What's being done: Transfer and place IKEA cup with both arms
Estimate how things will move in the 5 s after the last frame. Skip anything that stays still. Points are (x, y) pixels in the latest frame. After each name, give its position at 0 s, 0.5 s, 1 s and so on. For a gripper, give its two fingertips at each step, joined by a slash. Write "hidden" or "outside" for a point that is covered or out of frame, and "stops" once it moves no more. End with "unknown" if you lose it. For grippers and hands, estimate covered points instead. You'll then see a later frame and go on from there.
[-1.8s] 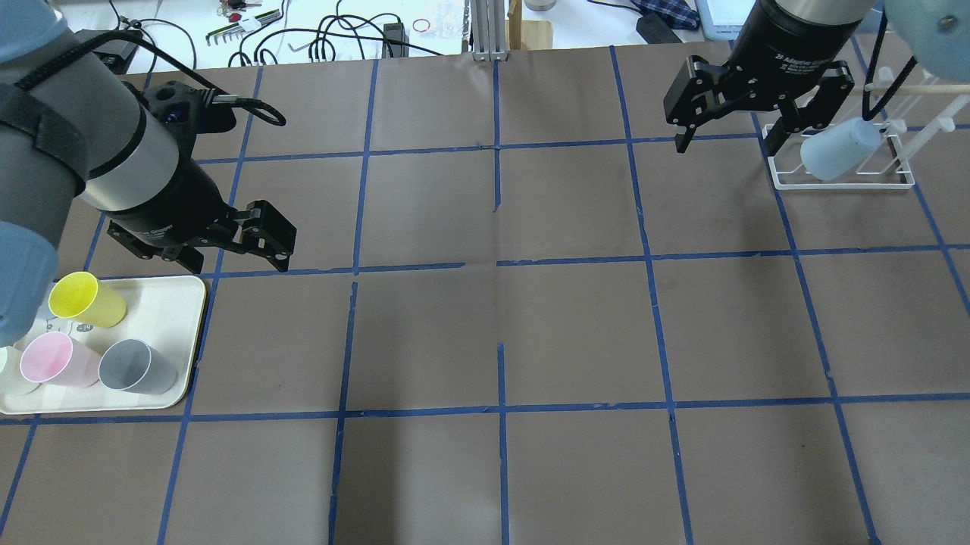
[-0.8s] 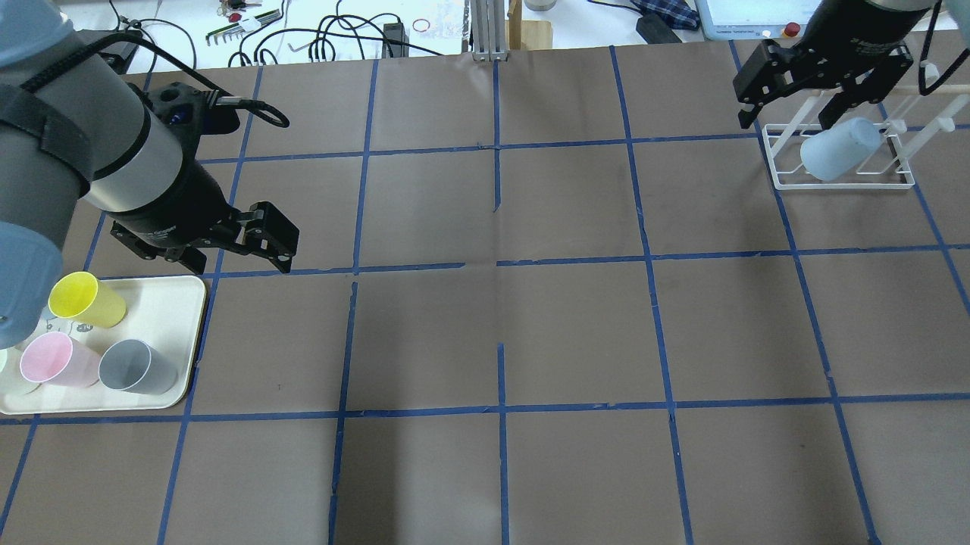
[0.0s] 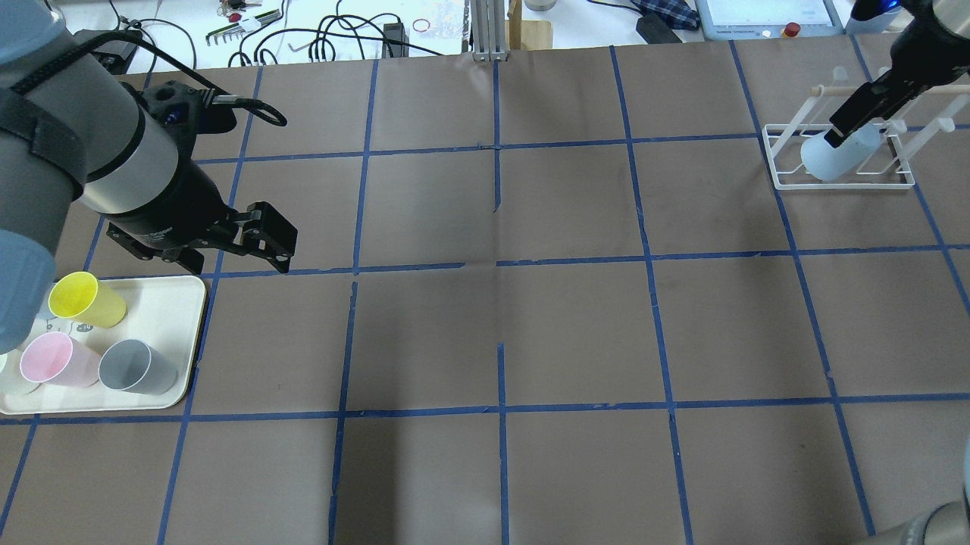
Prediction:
light blue cup: (840, 150) (840, 150) (840, 150) (841, 150) (842, 150) (847, 148) (864, 139) (881, 130) (864, 143) (801, 171) (742, 166)
robot's left gripper: (204, 265)/(283, 264) (201, 263)/(280, 262) (200, 263)/(279, 262) (200, 263)/(279, 262) (200, 263)/(279, 262) (201, 263)/(280, 262) (196, 260)/(276, 259) (199, 262)/(278, 262) (204, 266)/(282, 265) (208, 268)/(285, 265) (255, 252)/(320, 233)
robot's right gripper: (832, 140)/(881, 115) (852, 149)/(888, 116) (837, 152)/(871, 120) (832, 152)/(865, 121) (829, 154)/(861, 123) (828, 154)/(857, 127) (841, 141)/(866, 117) (871, 125)/(899, 98) (858, 136)/(885, 114) (793, 162)/(816, 159) (735, 144)/(747, 170)

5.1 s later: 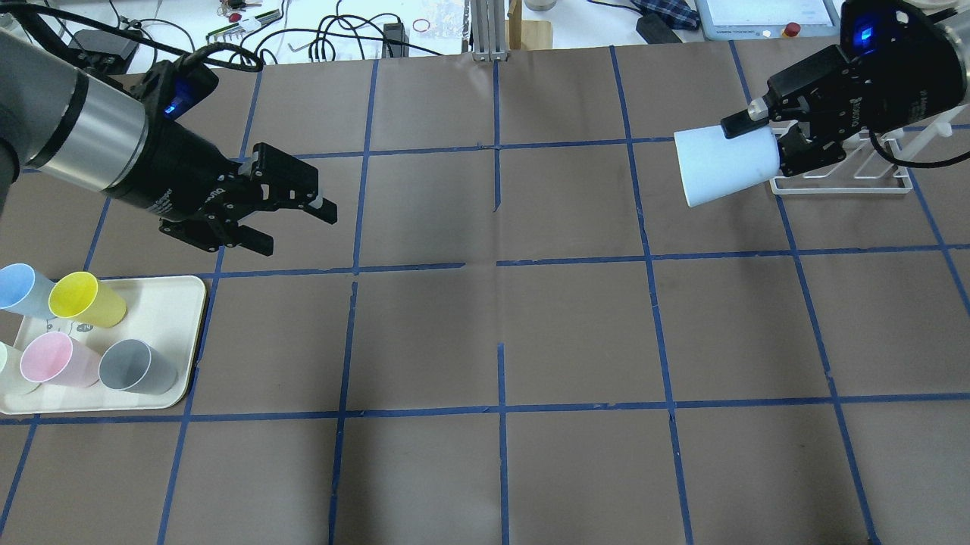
light blue cup: (726, 162) (656, 128) (578, 98) (498, 86) (444, 81) (432, 88) (426, 99) (430, 104) (438, 102) (412, 115) (329, 163)
robot's left gripper: (276, 246)/(334, 217) (354, 211)/(382, 150) (395, 179)/(399, 99) (402, 144)/(396, 58) (387, 117)/(380, 30) (387, 99)/(381, 8) (410, 100)/(409, 32) (423, 82)/(423, 63) (423, 75)/(423, 71) (400, 93)/(400, 89) (331, 142)/(332, 140)
robot's right gripper: (723, 133)/(732, 168) (683, 85)/(681, 144) (582, 59)/(582, 126) (480, 41)/(483, 111) (456, 40)/(461, 111) (444, 48)/(450, 119) (429, 58)/(437, 128) (428, 56)/(437, 133) (435, 45)/(445, 141) (479, 15)/(481, 113) (531, 54)/(538, 144)

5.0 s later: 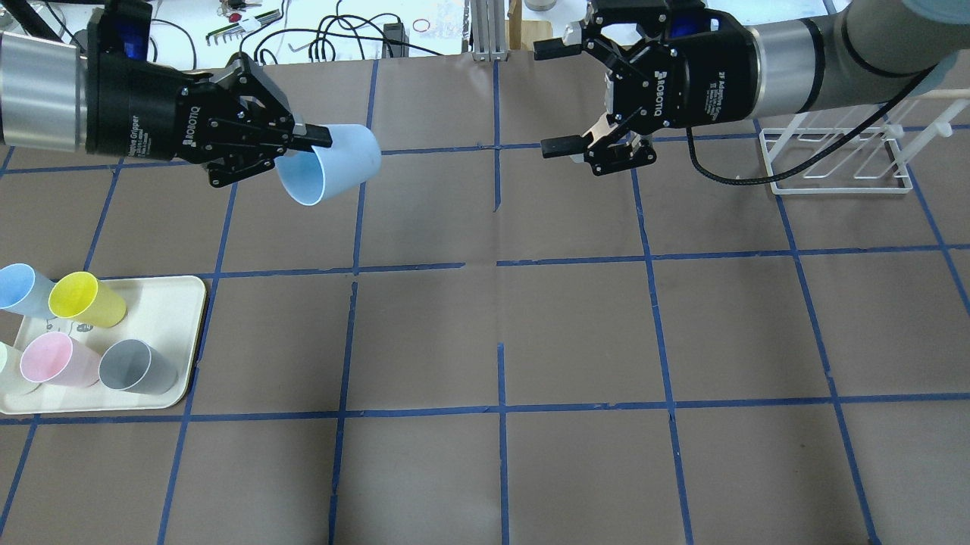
light blue cup: (327, 163) (266, 199) (204, 235) (142, 270) (141, 282) (144, 293) (149, 302) (159, 302) stops
robot's left gripper: (330, 144)/(331, 141) (245, 226)/(247, 225) (175, 255)/(177, 255) (151, 271)/(153, 272) (136, 286)/(138, 287) (146, 296)/(148, 296) (157, 298)/(159, 298) (148, 294)/(172, 296) (100, 243)/(154, 252) (118, 192)/(184, 200) (181, 198)/(257, 201)
robot's right gripper: (531, 55)/(538, 145) (561, 161)/(594, 220) (648, 220)/(712, 234) (668, 187)/(742, 184) (659, 133)/(736, 130) (664, 120)/(744, 119) (666, 132)/(747, 130) stops

